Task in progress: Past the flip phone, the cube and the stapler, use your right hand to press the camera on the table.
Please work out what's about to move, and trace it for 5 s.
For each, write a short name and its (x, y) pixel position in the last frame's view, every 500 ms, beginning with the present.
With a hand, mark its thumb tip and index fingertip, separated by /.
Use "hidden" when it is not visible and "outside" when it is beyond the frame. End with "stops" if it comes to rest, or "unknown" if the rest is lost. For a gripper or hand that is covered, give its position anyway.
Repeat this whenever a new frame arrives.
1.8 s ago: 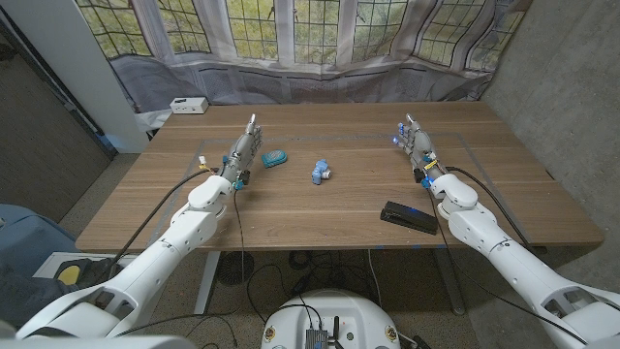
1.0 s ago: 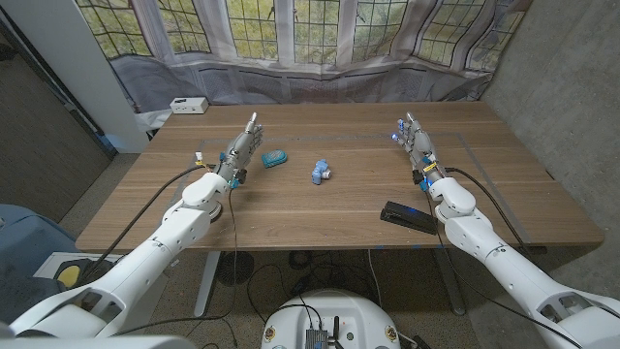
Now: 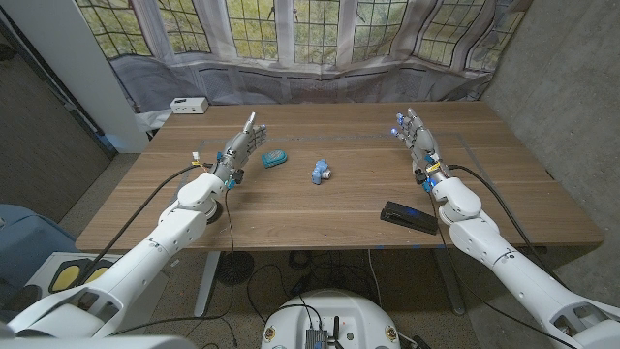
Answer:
right robot hand: (410, 110)/(398, 116) (407, 108)/(394, 114) (403, 108)/(391, 112) (402, 111)/(390, 115) (399, 114)/(386, 117) (391, 118)/(380, 117) (381, 122)/(375, 117) (372, 126)/(369, 117) (358, 134)/(361, 119) (345, 141)/(353, 120) (336, 147)/(346, 122)

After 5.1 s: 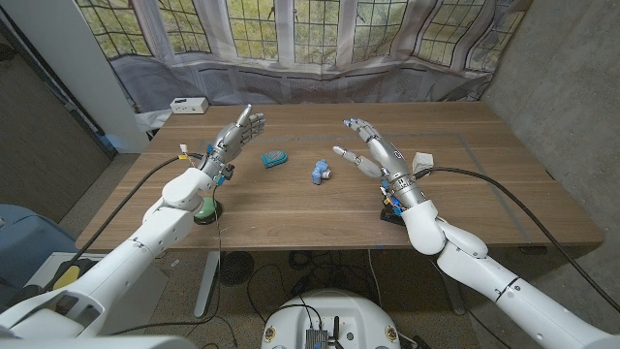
right robot hand: (334, 148)/(345, 122) (328, 152)/(336, 128) (323, 156)/(327, 135) (319, 155)/(323, 137) (313, 158)/(316, 142) (310, 161)/(313, 145) (307, 163)/(311, 148) (306, 166)/(311, 154) (306, 168)/(311, 157) (306, 170)/(312, 161) (307, 173)/(313, 164)

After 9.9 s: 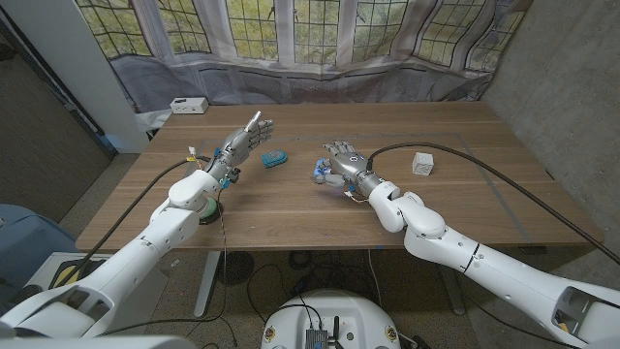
right robot hand: (311, 177)/(319, 169) (311, 177)/(317, 165) (310, 176)/(317, 153) (310, 174)/(317, 144) (312, 170)/(319, 138) (314, 163)/(324, 131) (319, 153)/(331, 124) (326, 142)/(339, 115) (336, 131)/(349, 108) (345, 122)/(356, 105) (355, 114)/(363, 102)

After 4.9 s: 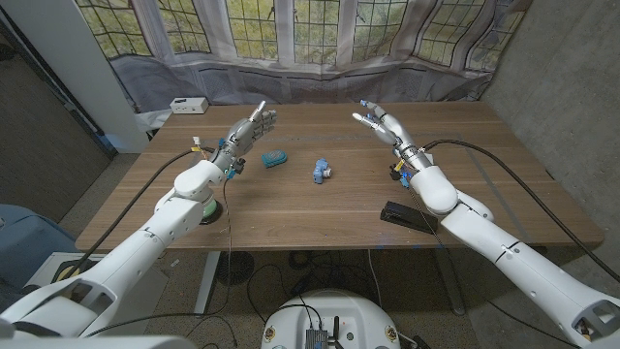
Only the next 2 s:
right robot hand: (353, 115)/(361, 102) (366, 107)/(370, 101) (380, 100)/(379, 101) (393, 99)/(387, 102) (400, 101)/(390, 105)

